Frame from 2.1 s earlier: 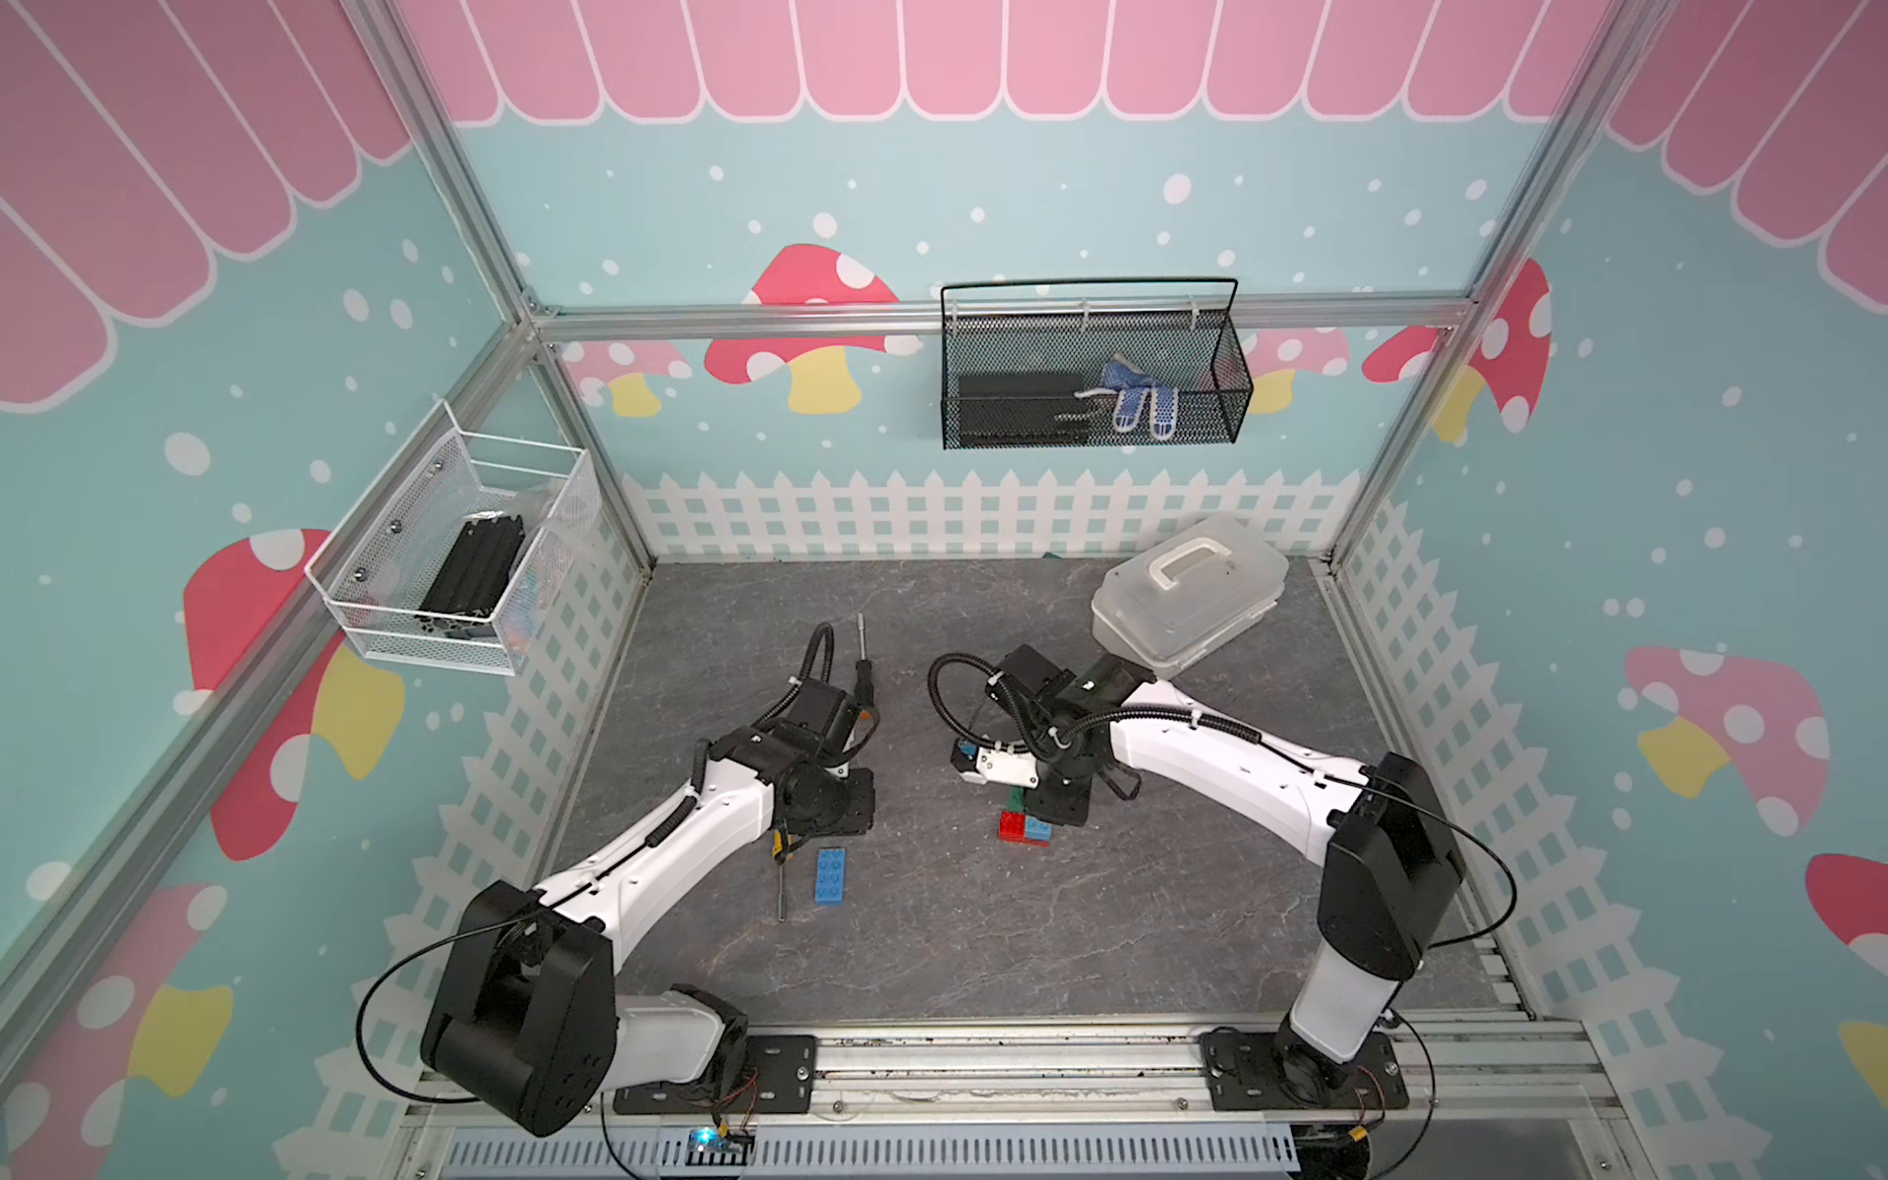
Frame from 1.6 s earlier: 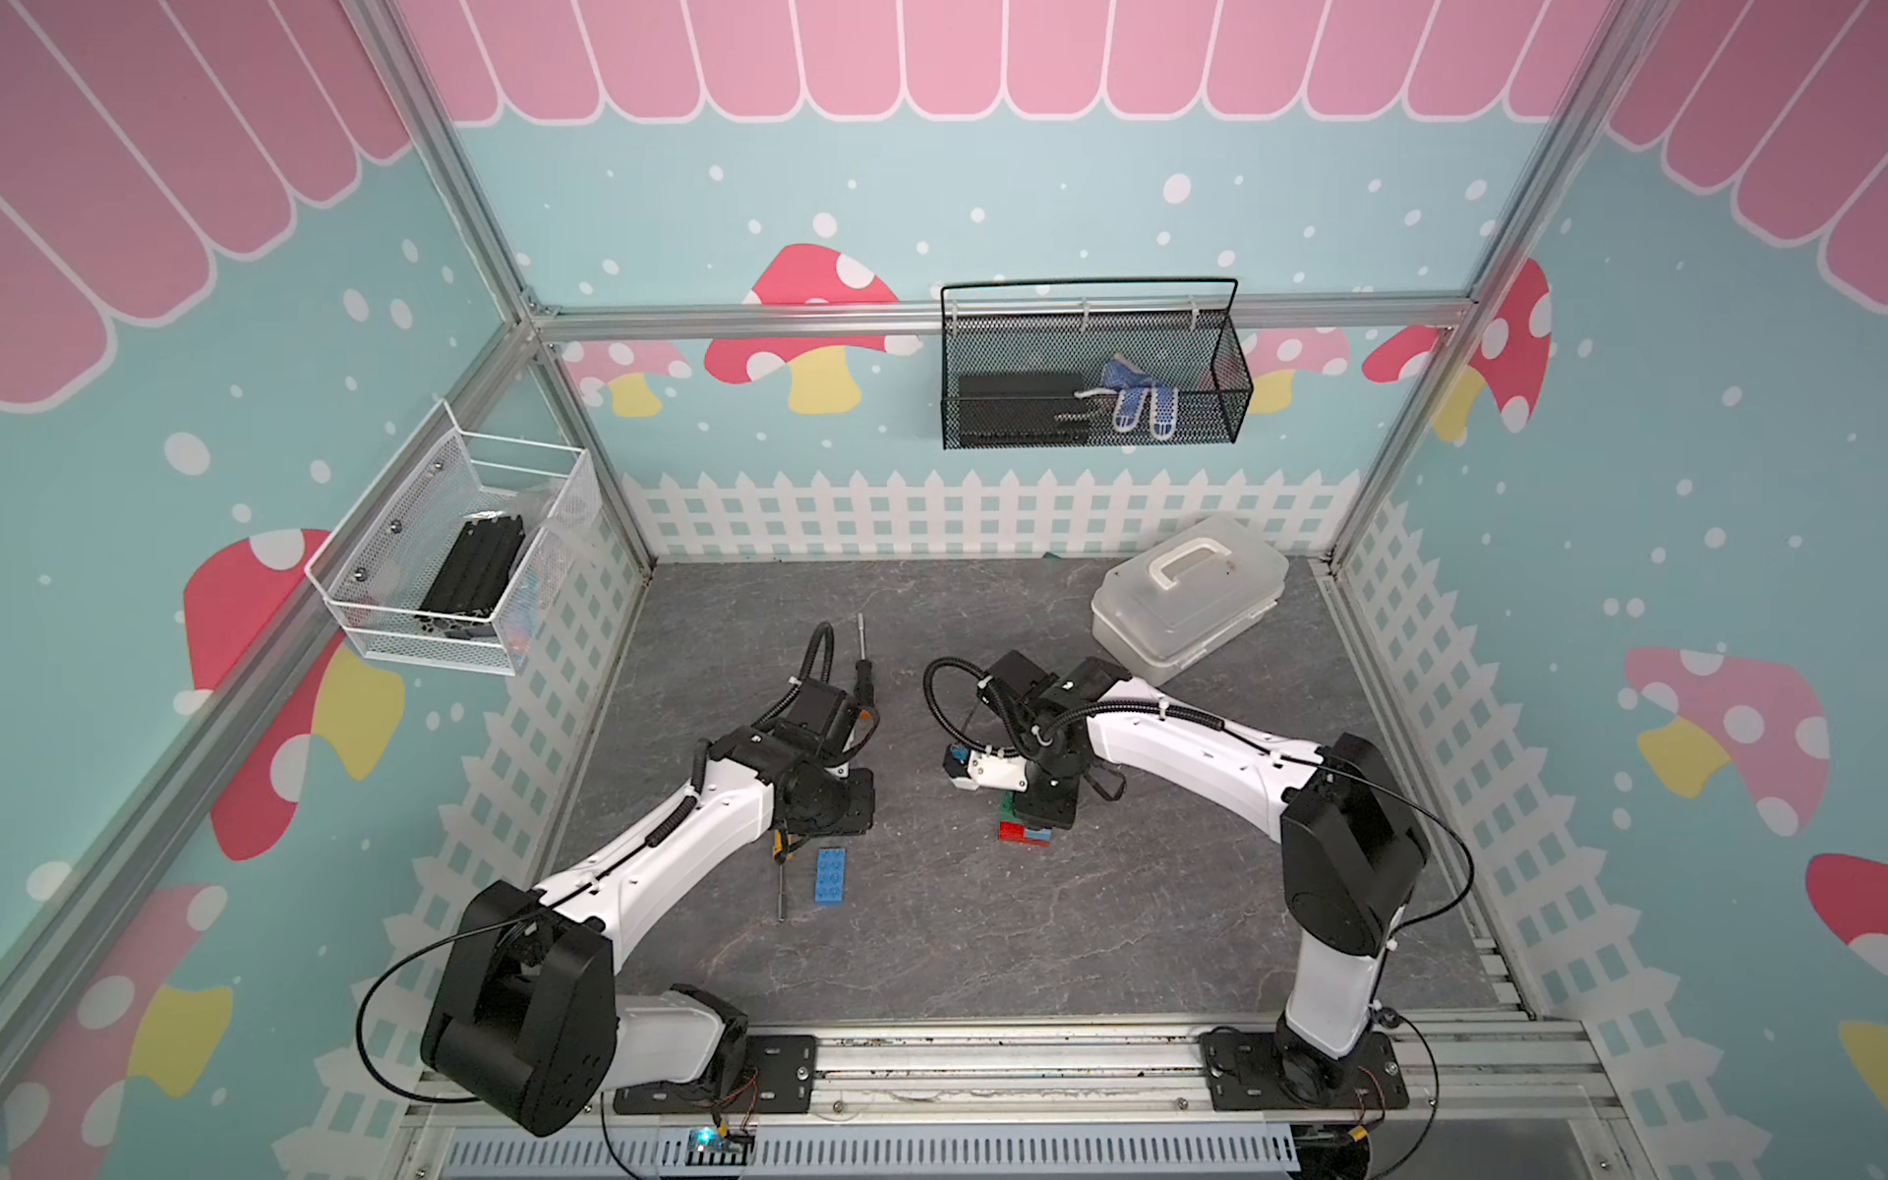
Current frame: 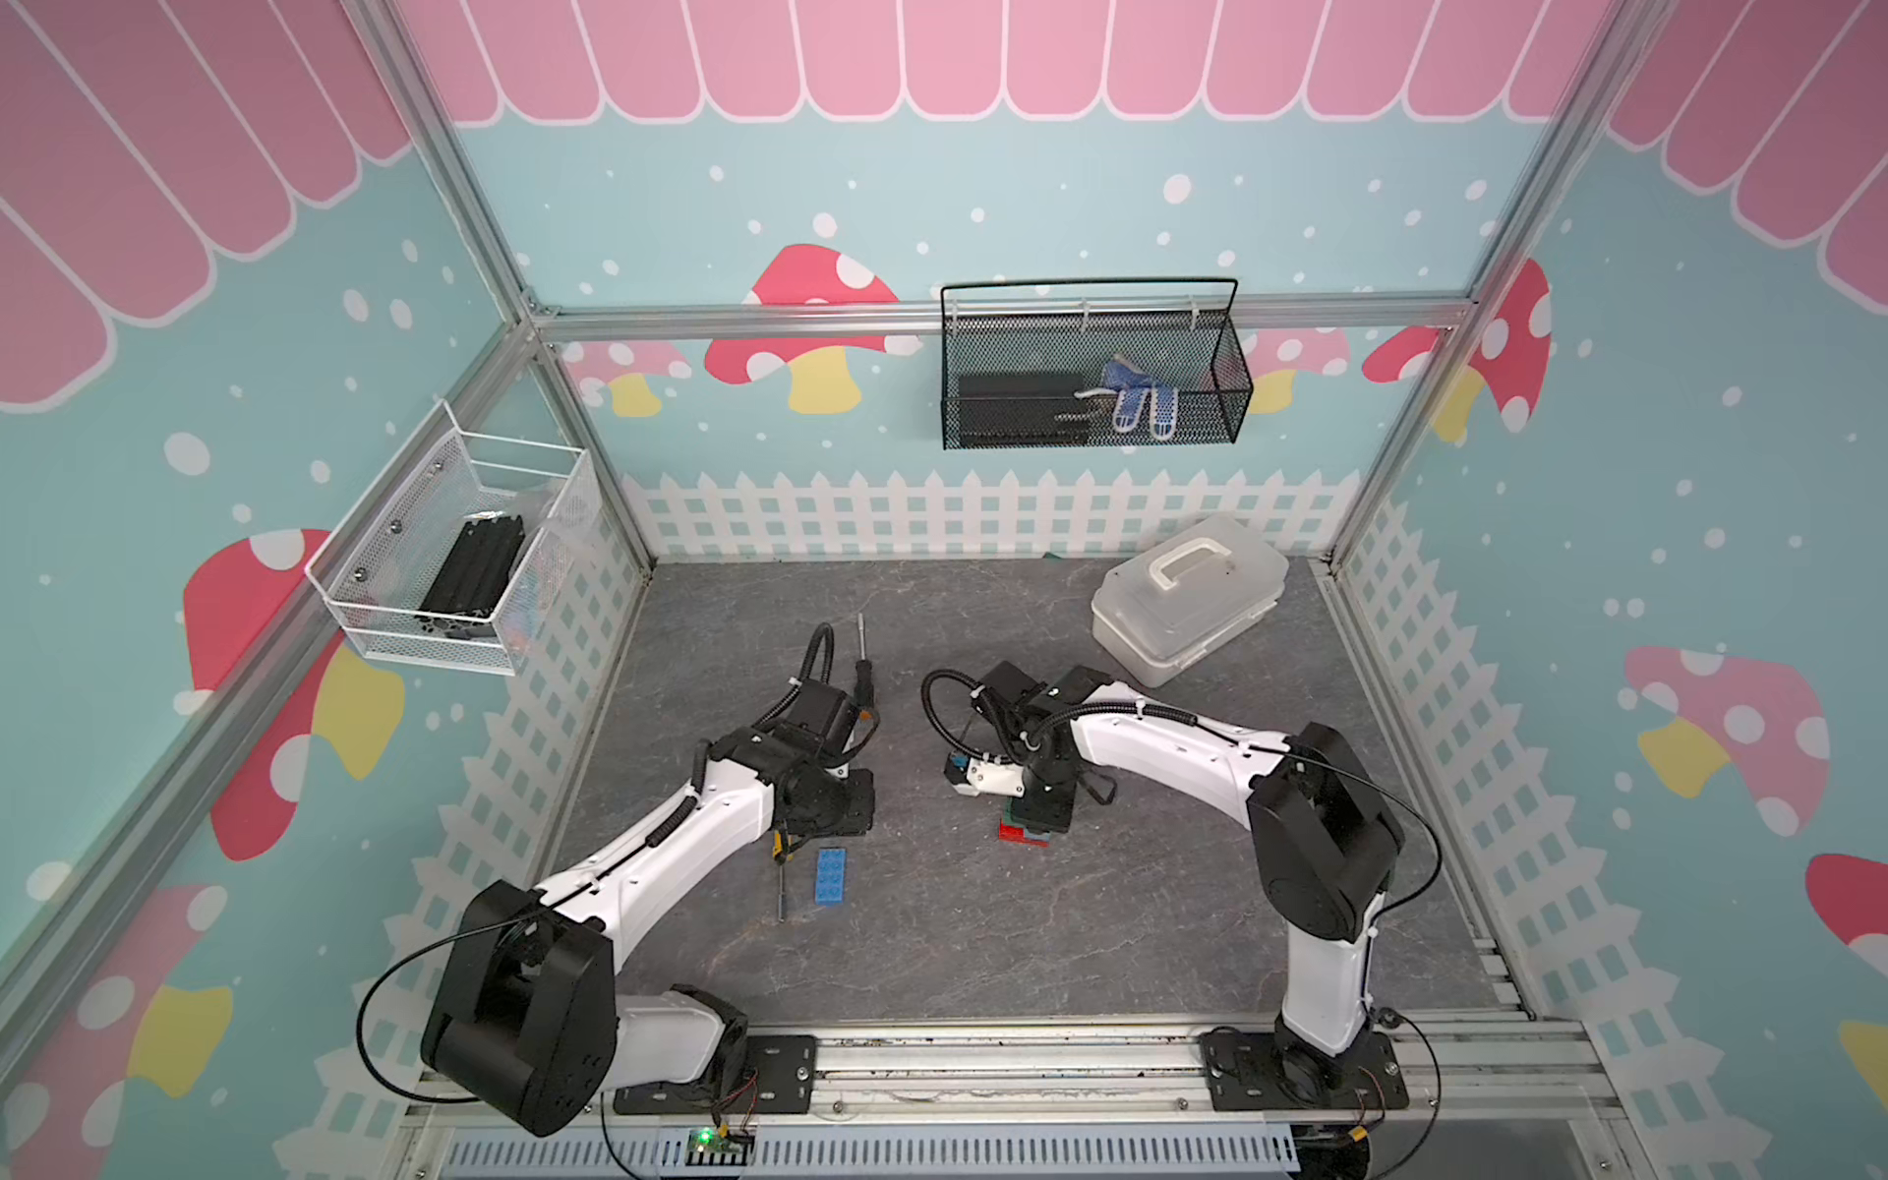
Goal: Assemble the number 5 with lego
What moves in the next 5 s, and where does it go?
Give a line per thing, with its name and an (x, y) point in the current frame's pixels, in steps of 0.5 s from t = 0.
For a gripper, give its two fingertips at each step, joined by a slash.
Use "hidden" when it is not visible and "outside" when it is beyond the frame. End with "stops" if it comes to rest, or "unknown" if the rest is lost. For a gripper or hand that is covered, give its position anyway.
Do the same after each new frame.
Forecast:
left gripper: (823, 823)/(853, 823) (823, 826)/(853, 826) (823, 826)/(853, 826) (823, 826)/(853, 826) (823, 826)/(853, 826) (823, 829)/(853, 829) (823, 829)/(853, 829) (823, 828)/(853, 828) (823, 826)/(853, 826) (857, 805)/(886, 807) (916, 785)/(946, 790)

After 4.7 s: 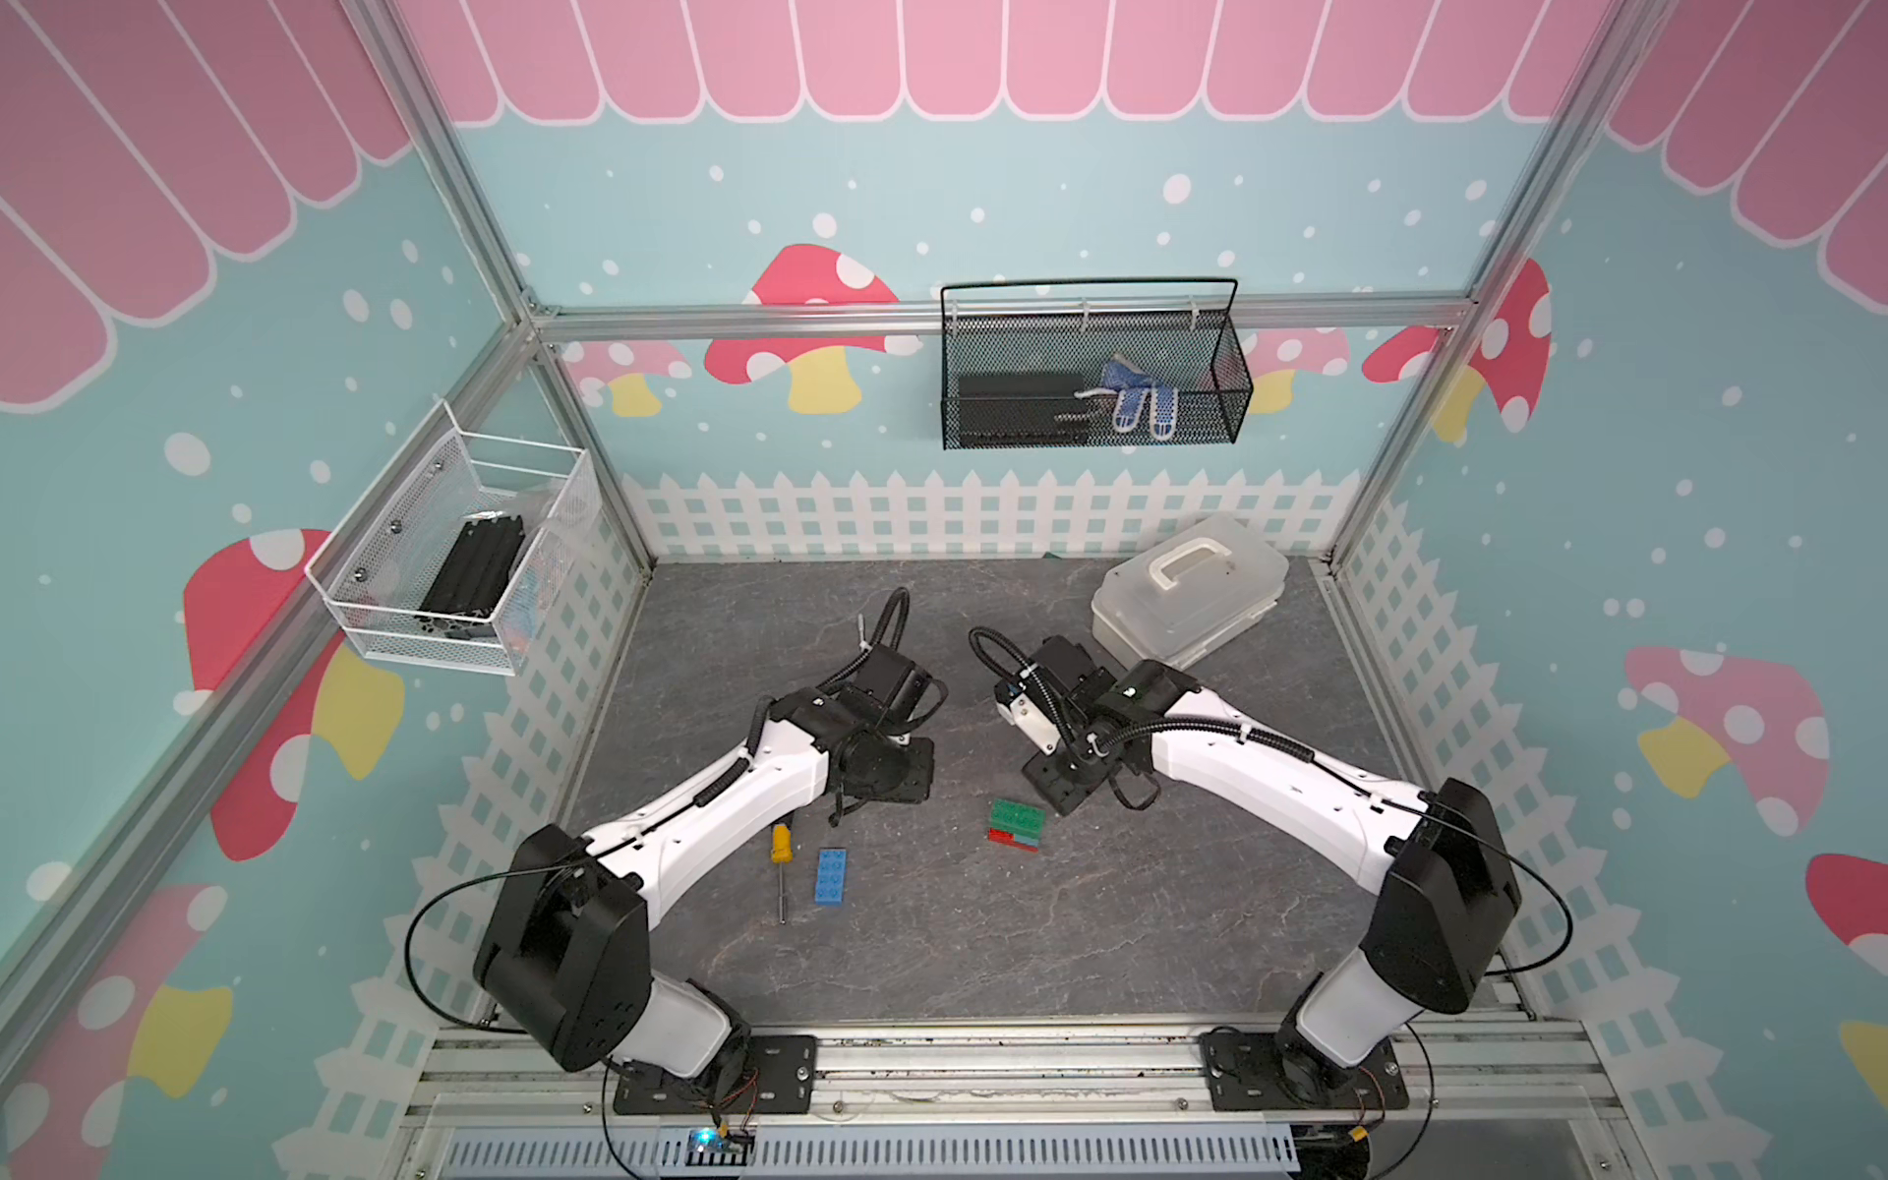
left gripper: (879, 791)/(909, 794) (941, 782)/(971, 788) (951, 792)/(980, 797) (961, 799)/(990, 805) (971, 805)/(1000, 811) stops

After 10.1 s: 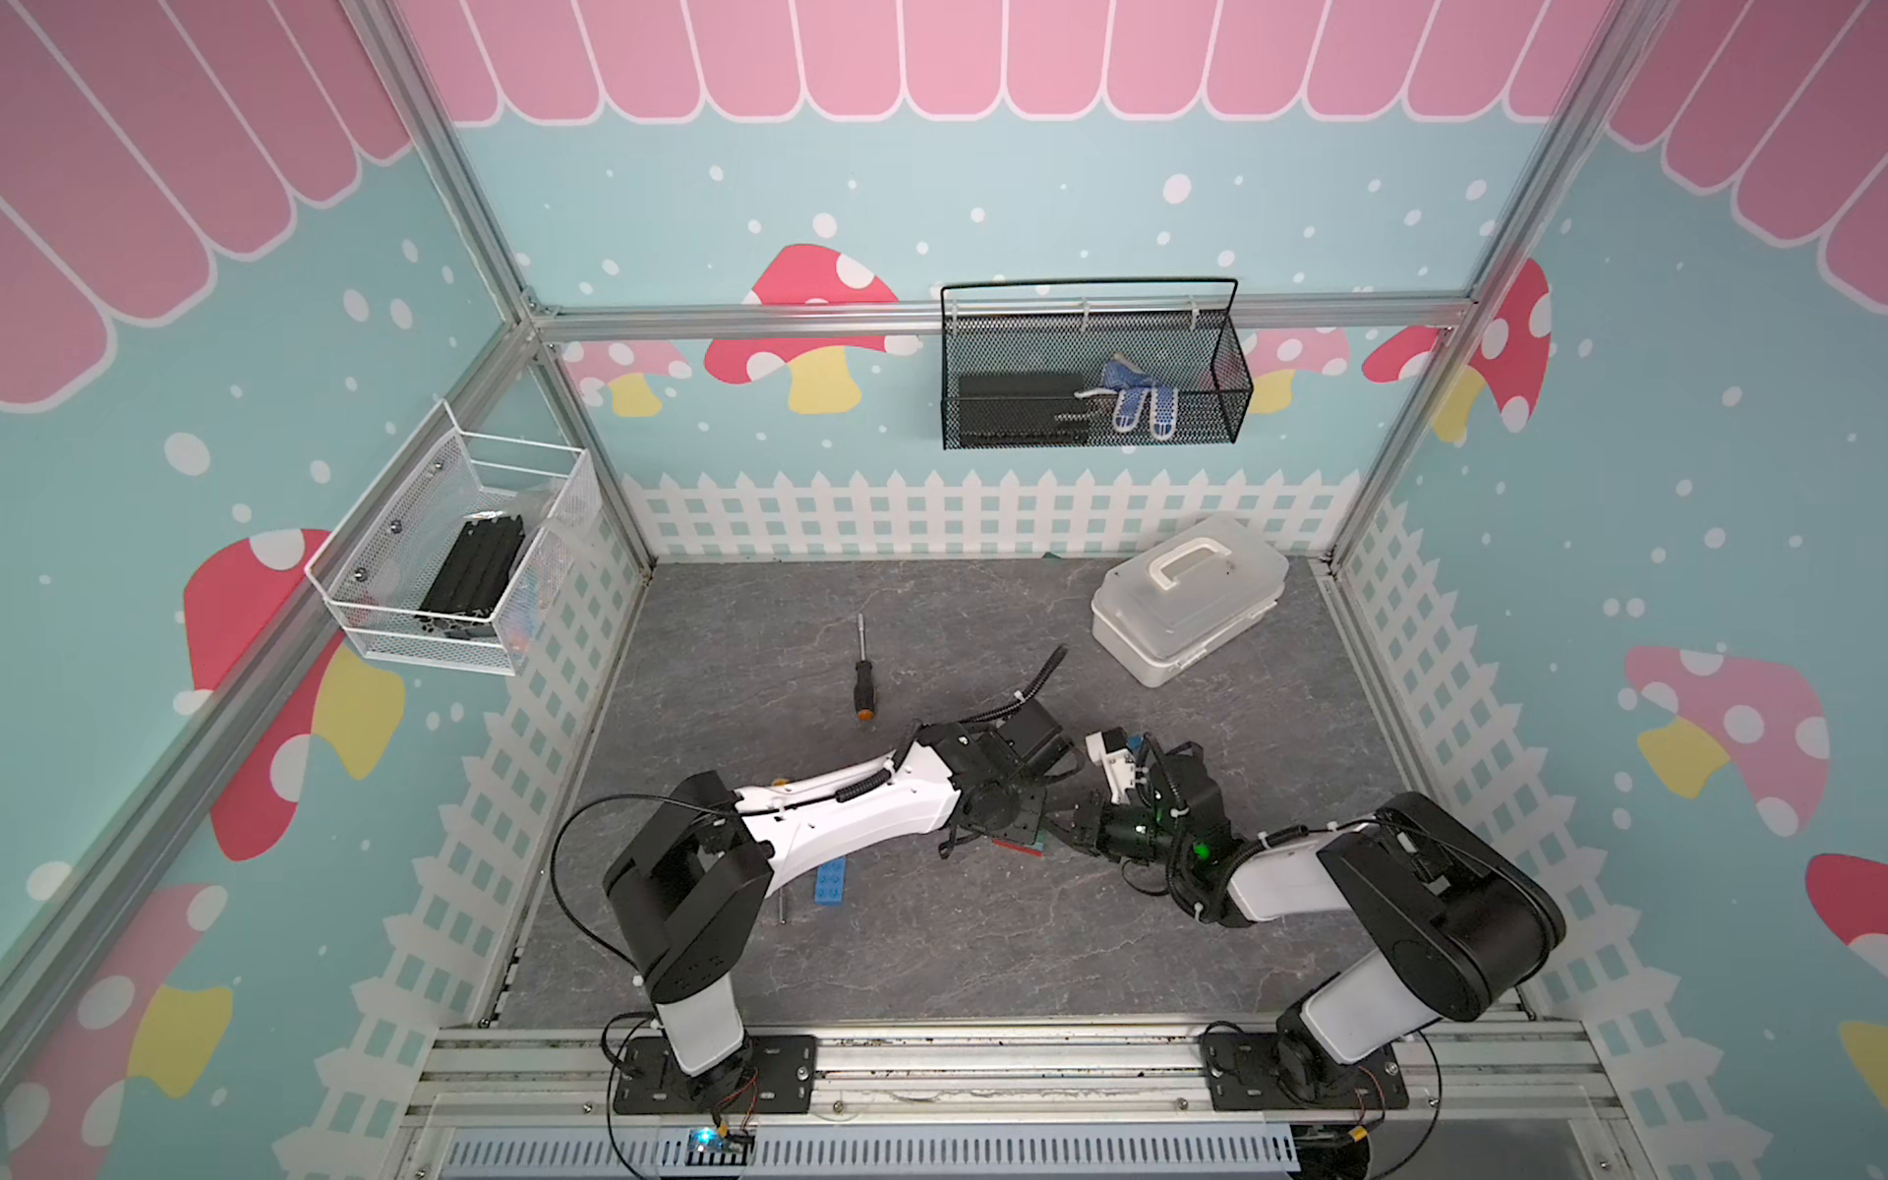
left gripper: (994, 817)/(1024, 823) (994, 817)/(1024, 823) (996, 817)/(1025, 823) (992, 812)/(1026, 819) (980, 800)/(1024, 809) (947, 788)/(991, 796) (895, 811)/(939, 817) (822, 858)/(869, 861) (813, 871)/(859, 874) (818, 878)/(855, 881) (864, 845)/(895, 852)
right gripper: (1035, 835)/(1041, 814) (1035, 835)/(1041, 814) (1034, 833)/(1040, 812) (1035, 830)/(1040, 810) (1040, 825)/(1043, 806) (1038, 820)/(1041, 802) (1033, 812)/(1036, 795) (1035, 800)/(1038, 783) (1047, 814)/(1050, 795) (1056, 833)/(1059, 812) (1065, 861)/(1071, 842)

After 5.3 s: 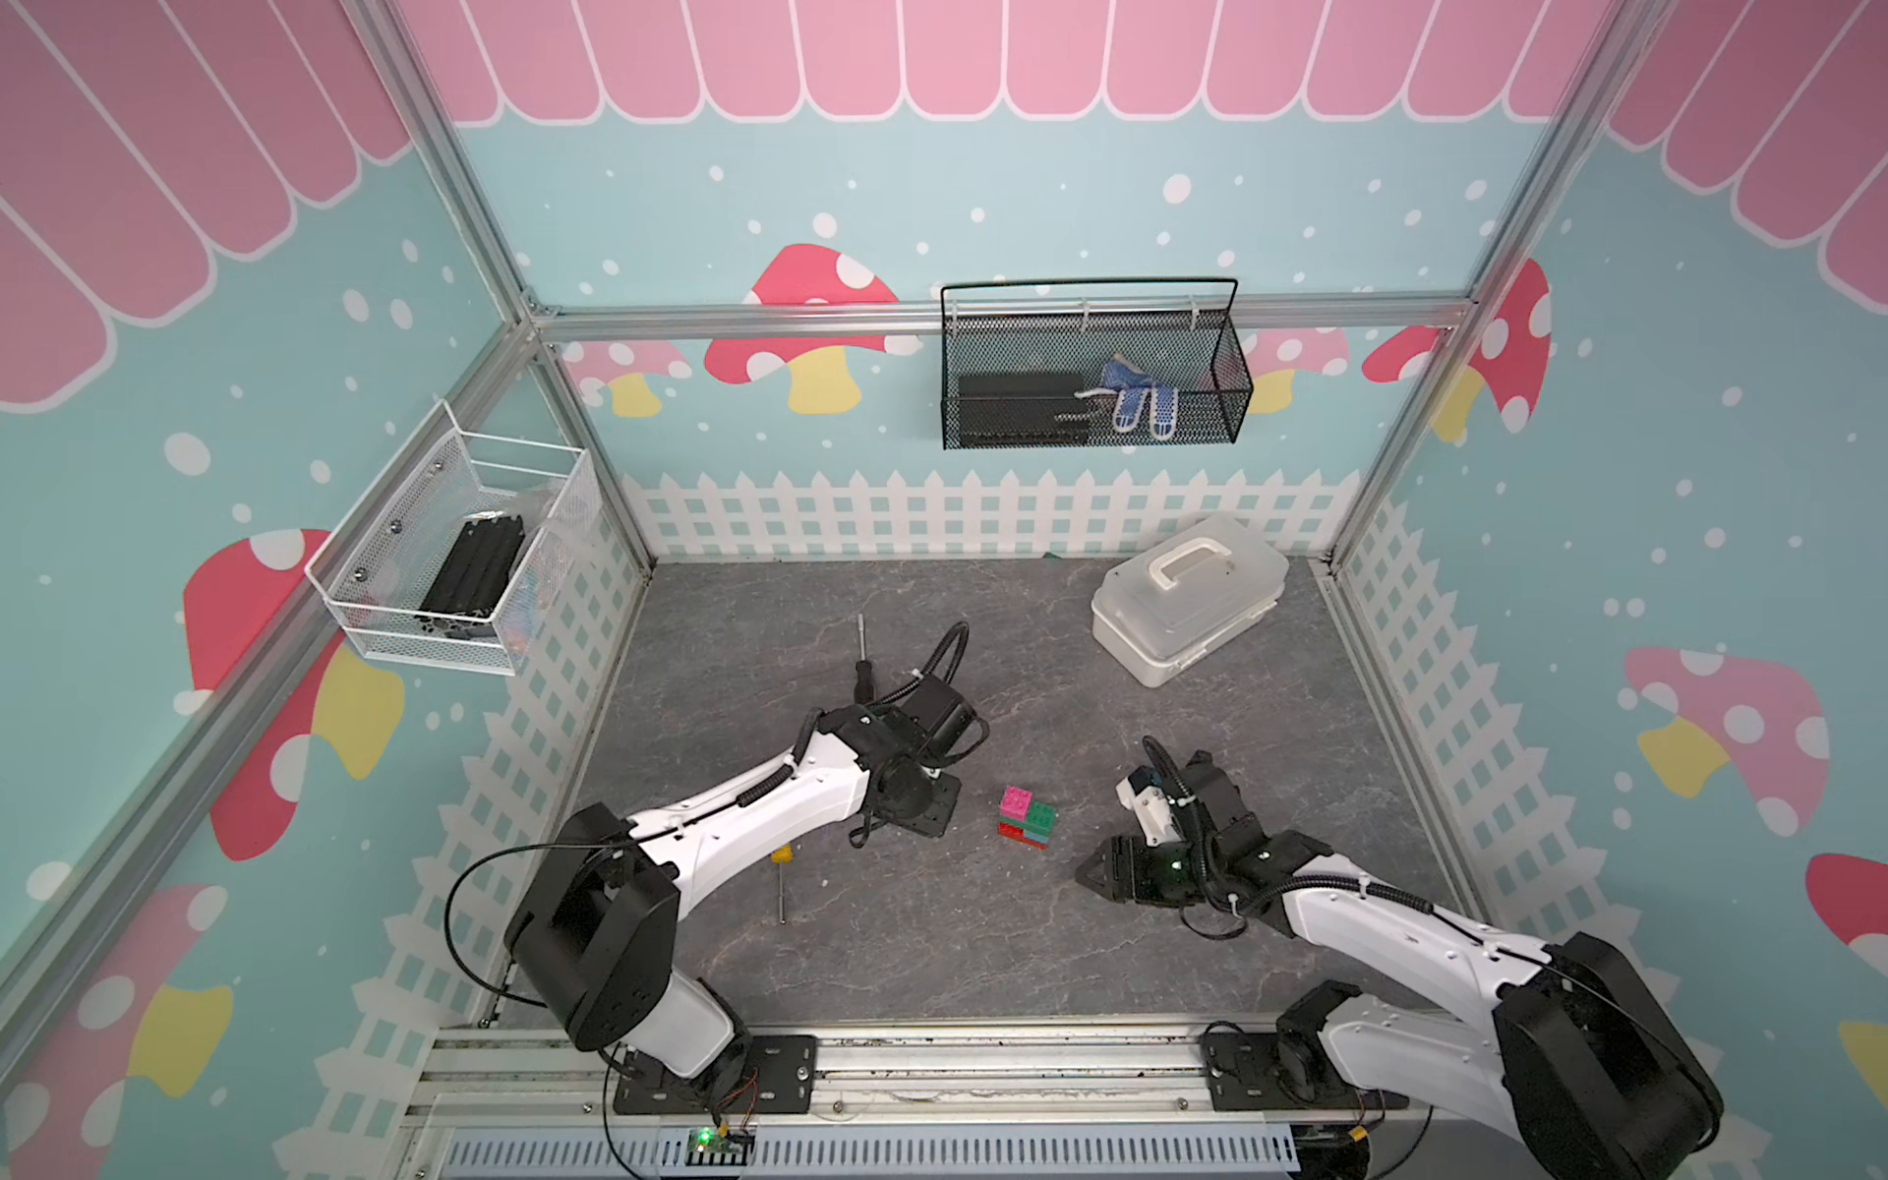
left gripper: (900, 814)/(929, 826) (907, 800)/(936, 815) (913, 795)/(942, 810) (939, 790)/(964, 805) (984, 780)/(1007, 798) (1015, 774)/(1035, 794) stops
right gripper: (1071, 879)/(1080, 861) (1042, 865)/(1051, 842) (1035, 833)/(1037, 807) (1051, 810)/(1042, 785) (1068, 791)/(1059, 771) (1075, 780)/(1066, 763) (1060, 784)/(1051, 767) (1050, 791)/(1041, 773) stops

